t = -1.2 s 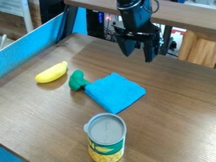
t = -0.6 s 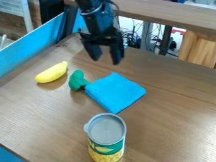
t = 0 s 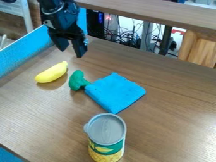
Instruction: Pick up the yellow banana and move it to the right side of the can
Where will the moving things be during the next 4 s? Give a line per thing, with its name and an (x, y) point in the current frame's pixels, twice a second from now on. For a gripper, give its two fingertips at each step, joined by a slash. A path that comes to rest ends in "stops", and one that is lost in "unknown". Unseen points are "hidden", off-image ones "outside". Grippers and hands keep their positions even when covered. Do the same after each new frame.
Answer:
yellow banana: (52, 73) (52, 73) (52, 73) (49, 74) (45, 60) (73, 39) (131, 66) (159, 102) (176, 123)
black robot gripper: (62, 51)/(79, 57) (45, 59)/(60, 64) (41, 69)/(56, 75) (39, 76)/(53, 83) (36, 65)/(49, 72) (63, 45)/(77, 53) (116, 72)/(130, 82) (146, 110)/(160, 122) (164, 133)/(178, 145)

